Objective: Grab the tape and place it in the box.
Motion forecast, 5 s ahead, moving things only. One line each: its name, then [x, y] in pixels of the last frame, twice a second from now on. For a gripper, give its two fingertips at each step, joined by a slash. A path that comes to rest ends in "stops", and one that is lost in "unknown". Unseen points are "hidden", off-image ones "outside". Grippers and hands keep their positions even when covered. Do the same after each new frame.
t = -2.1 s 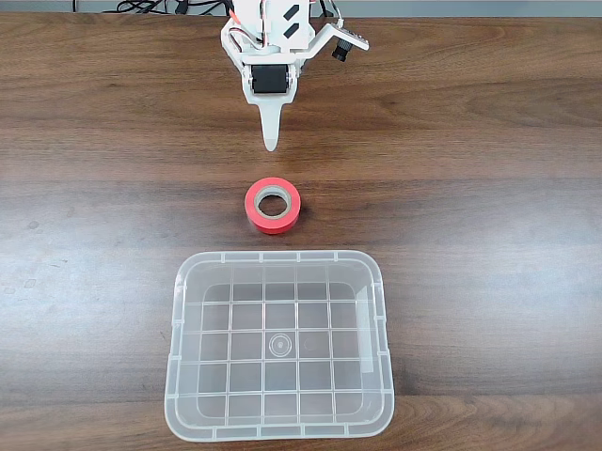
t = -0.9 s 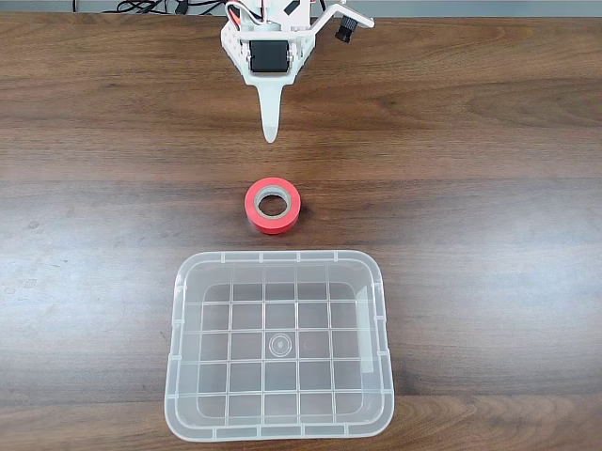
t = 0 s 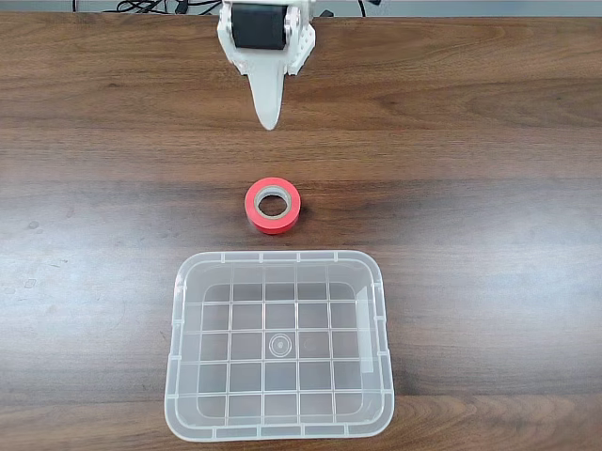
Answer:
red tape roll: [273, 206] [273, 206] [273, 206] [273, 206] [273, 206] [273, 206] [272, 208] [270, 201] [268, 195] [267, 187] [284, 191]
gripper: [270, 131]/[270, 131] [262, 168]/[262, 168] [254, 179]/[254, 179] [260, 180]/[260, 180] [270, 181]/[268, 201] [270, 177]/[269, 200] [270, 184]/[269, 199] [269, 184]/[269, 188] [269, 172]/[269, 177] [267, 158]/[267, 163] [271, 156]/[270, 161]

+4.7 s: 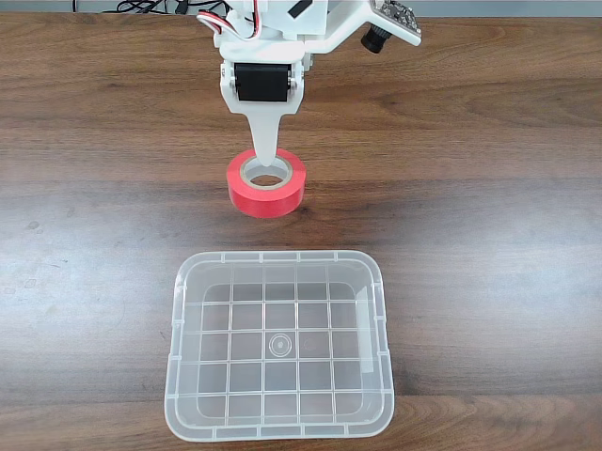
red tape roll: [266, 182] [296, 196] [299, 271] [302, 345] [308, 353] [316, 366] [320, 370] stops
gripper: [267, 156]/[267, 160] [295, 171]/[295, 175] [301, 291]/[301, 297] [301, 314]/[301, 320] [301, 314]/[301, 323] [288, 318]/[285, 361] [287, 318]/[285, 361] [324, 200]/[324, 201] [311, 62]/[311, 62] [278, 61]/[278, 61] [260, 151]/[260, 151]

